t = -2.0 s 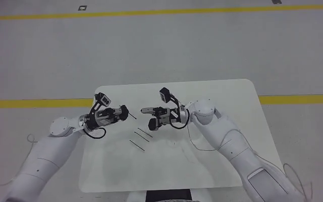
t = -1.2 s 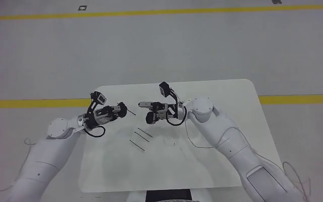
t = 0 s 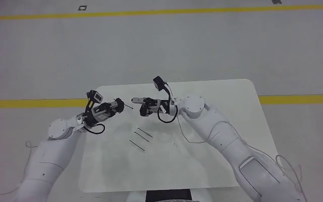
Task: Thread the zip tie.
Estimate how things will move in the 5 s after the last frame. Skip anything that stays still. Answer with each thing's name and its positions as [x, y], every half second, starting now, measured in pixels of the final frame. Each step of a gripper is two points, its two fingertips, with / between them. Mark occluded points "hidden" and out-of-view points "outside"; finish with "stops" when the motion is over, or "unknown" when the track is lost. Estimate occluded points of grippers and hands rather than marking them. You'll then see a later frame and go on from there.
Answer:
robot's right gripper: [132, 100]/[141, 112] [131, 94]/[138, 105] [130, 94]/[137, 106] [129, 96]/[136, 108] [127, 104]/[131, 110] [129, 102]/[131, 106] [130, 101]/[131, 103] [129, 104]/[130, 105] stops

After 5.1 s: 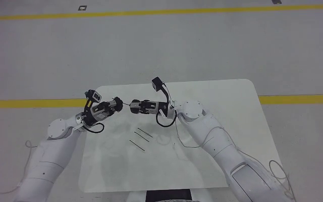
black zip tie: [122, 103] [124, 103] [125, 106] [126, 108] [125, 115] [124, 116] stops
robot's left gripper: [122, 100]/[122, 100] [123, 101]/[122, 99] [127, 115]/[109, 100] [130, 119]/[116, 105] [134, 122]/[118, 108] [134, 121]/[120, 108] [134, 118]/[128, 112] [133, 117]/[131, 115] stops
robot's right gripper: [130, 106]/[130, 106] [131, 104]/[131, 104] [134, 105]/[134, 106] [134, 109]/[134, 109] [134, 114]/[134, 115] [133, 116]/[133, 116] [133, 116]/[133, 116] stops

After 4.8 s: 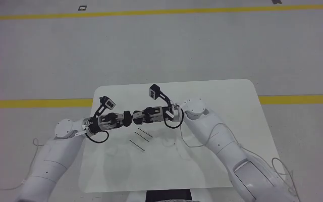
black zip tie: [124, 118] [124, 118] [124, 118] [124, 118] [124, 117] [119, 112] [123, 113] [125, 114] [121, 114] [112, 108] [111, 108]
robot's left gripper: [132, 116]/[131, 115] [132, 115]/[131, 115] [132, 115]/[132, 115] [131, 115]/[131, 115] [131, 114]/[131, 114] [126, 108]/[126, 108] [131, 110]/[130, 110] [132, 112]/[132, 112] [128, 111]/[128, 111] [118, 105]/[118, 105] [118, 105]/[118, 105]
robot's right gripper: [132, 118]/[132, 118] [131, 119]/[131, 119] [131, 119]/[131, 119] [135, 108]/[137, 122] [139, 105]/[140, 120] [139, 105]/[140, 120] [139, 105]/[140, 120] [139, 105]/[140, 120] [139, 105]/[140, 120] [139, 105]/[140, 120] [135, 113]/[148, 123]

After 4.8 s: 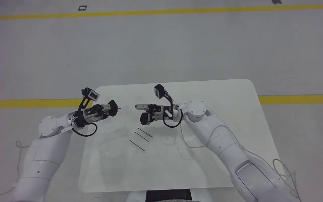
robot's right gripper: [137, 106]/[141, 120] [135, 120]/[155, 125] [136, 123]/[158, 124] [134, 127]/[157, 121] [135, 131]/[157, 122] [135, 138]/[155, 123] [134, 140]/[152, 123] [134, 147]/[149, 125] [134, 150]/[147, 127] [134, 151]/[146, 128] [137, 147]/[143, 134]

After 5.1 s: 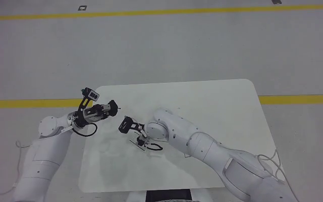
black zip tie: [142, 137] [142, 137] [142, 137] [140, 136] [138, 136] [137, 136] [134, 135] [133, 136] [139, 128] [147, 118] [144, 107]
robot's right gripper: [137, 147]/[144, 134] [137, 146]/[143, 134] [138, 143]/[143, 135] [139, 140]/[141, 136] [140, 137]/[140, 137] [136, 135]/[136, 135] [133, 135]/[133, 135] [132, 136]/[132, 136] [136, 132]/[137, 132] [146, 117]/[146, 117] [143, 104]/[143, 104]

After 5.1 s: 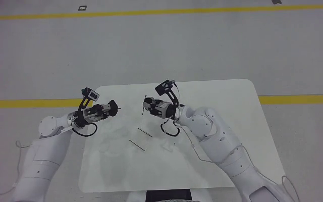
black zip tie: [111, 108] [114, 106] [116, 104] stops
black zip tie: [144, 105] [147, 99] [140, 93] [140, 93] [140, 93] [139, 94] [137, 99] [138, 97] [139, 94] [142, 93] [139, 89]
robot's left gripper: [118, 105]/[118, 105] [121, 103]/[121, 103] [123, 101]/[123, 101] stops
robot's right gripper: [143, 104]/[143, 104] [146, 99]/[146, 98] [139, 92]/[140, 92] [139, 92]/[139, 92] [139, 92]/[139, 92] [138, 91]/[139, 91] [136, 98]/[137, 98] [135, 94]/[136, 94] [139, 93]/[139, 93] [141, 92]/[141, 92] [139, 89]/[139, 88]

